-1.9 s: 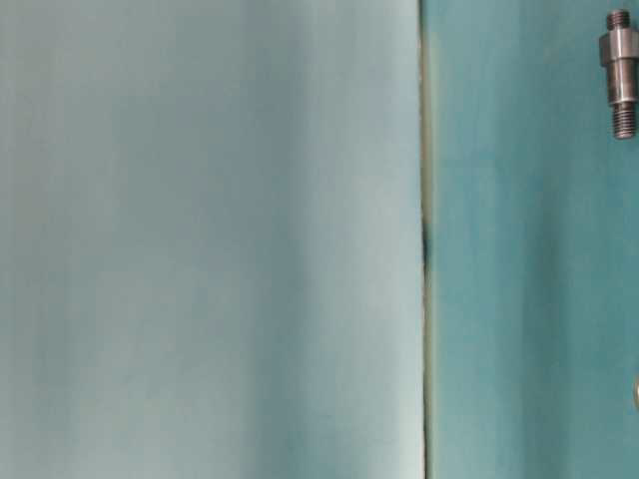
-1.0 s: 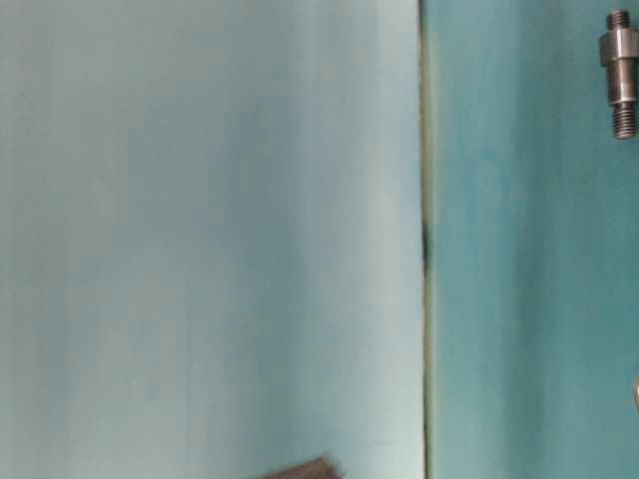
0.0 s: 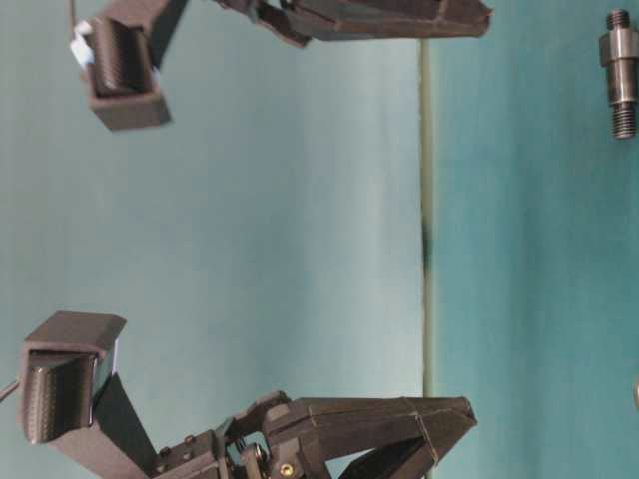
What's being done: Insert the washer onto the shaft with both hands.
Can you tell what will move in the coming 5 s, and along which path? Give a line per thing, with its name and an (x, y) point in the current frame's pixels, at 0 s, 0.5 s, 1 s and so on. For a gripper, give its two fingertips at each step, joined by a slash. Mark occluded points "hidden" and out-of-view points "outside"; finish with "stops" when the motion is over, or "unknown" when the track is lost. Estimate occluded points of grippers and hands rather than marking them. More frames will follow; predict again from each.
left gripper: (475, 417)/(470, 406) (530, 413)/(509, 394) (584, 409)/(548, 382) (637, 404)/(587, 370) (637, 406)/(615, 379) (637, 407)/(630, 384) (637, 399)/(631, 383) stops
right gripper: (491, 16)/(485, 26) (538, 22)/(510, 41) (585, 28)/(536, 55) (632, 34)/(561, 70) (637, 38)/(573, 74) (637, 35)/(588, 71) (637, 35)/(593, 71) (637, 35)/(593, 71) (637, 32)/(599, 66) (637, 28)/(604, 61) (637, 27)/(606, 59)

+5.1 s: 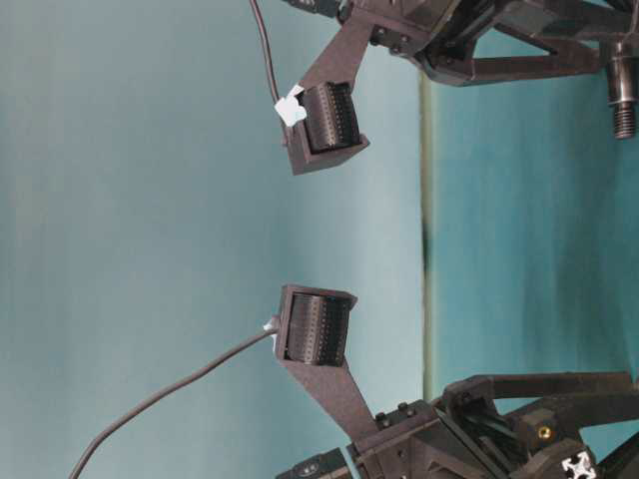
threaded steel shaft: (621, 73) (623, 73) (622, 73) (618, 74) (617, 75) (619, 71) (620, 69) (613, 68) (602, 65) (588, 60) (561, 41)
silver ring washer: (637, 394) (637, 394) (637, 394) (637, 394) (637, 394) (637, 394) (637, 391) (626, 388) (605, 384) (569, 373) (474, 331)
left gripper: (637, 400)/(631, 383) (637, 400)/(631, 383) (637, 400)/(631, 383) (637, 400)/(631, 383) (637, 400)/(631, 383) (637, 397)/(631, 383) (637, 394)/(635, 385) (632, 391)/(622, 384) (621, 389)/(598, 380) (591, 378)/(560, 368) (488, 332)/(466, 326)
right gripper: (637, 27)/(606, 59) (637, 32)/(619, 52) (637, 35)/(619, 53) (637, 39)/(617, 55) (637, 40)/(614, 54) (637, 36)/(616, 50) (637, 34)/(617, 48) (634, 31)/(612, 45) (627, 27)/(602, 40) (615, 21)/(590, 32) (584, 8)/(565, 12)

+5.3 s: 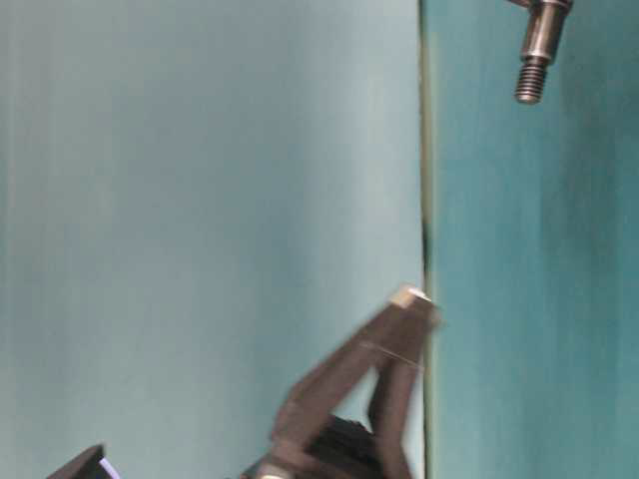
threaded steel shaft: (545, 30) (546, 54) (547, 77) (546, 93) (539, 104) (530, 114) (527, 119) (524, 125) (526, 124) (533, 119) (538, 123)
silver ring washer: (416, 305) (427, 283) (437, 262) (456, 222) (473, 196) (486, 180) (500, 160) (514, 141) (526, 128) (536, 119) (540, 122)
left gripper: (425, 304)/(409, 300) (432, 280)/(421, 281) (439, 255)/(432, 261) (458, 212)/(451, 221) (475, 184)/(468, 194) (489, 167)/(481, 178) (503, 146)/(495, 158) (518, 125)/(509, 138) (530, 110)/(521, 125) (542, 98)/(532, 115) (547, 144)/(526, 157)
right gripper: (566, 0)/(549, 0) (573, 22)/(553, 22) (580, 45)/(556, 44) (580, 63)/(556, 60) (574, 79)/(551, 74) (566, 92)/(544, 85) (564, 99)/(541, 92) (563, 106)/(539, 99) (568, 107)/(544, 99) (578, 103)/(553, 94) (580, 104)/(554, 95)

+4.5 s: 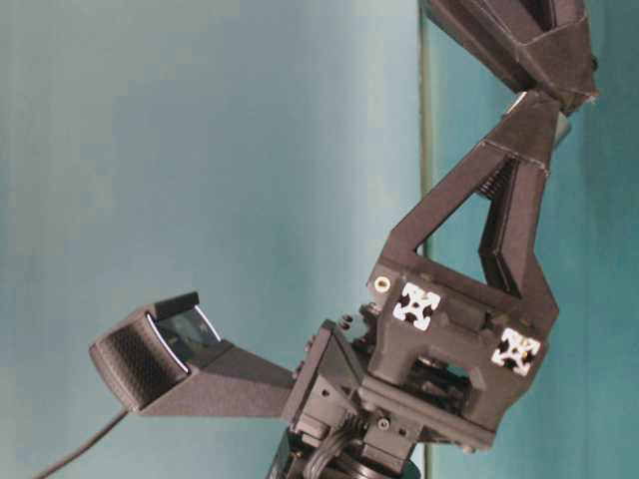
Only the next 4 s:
threaded steel shaft: (533, 119) (538, 123) (543, 127) (547, 130) (551, 129) (555, 128) stops
silver ring washer: (536, 119) (540, 122) (545, 125) (548, 127) (552, 126) (556, 125) stops
left gripper: (542, 98)/(532, 115) (547, 144)/(526, 157) (552, 190)/(519, 198) (538, 297)/(501, 289) (509, 436)/(478, 402) (506, 457)/(477, 419) stops
right gripper: (578, 103)/(553, 94) (580, 104)/(554, 95) (581, 105)/(555, 95) (584, 105)/(557, 96) (588, 104)/(561, 95) (591, 103)/(564, 94) stops

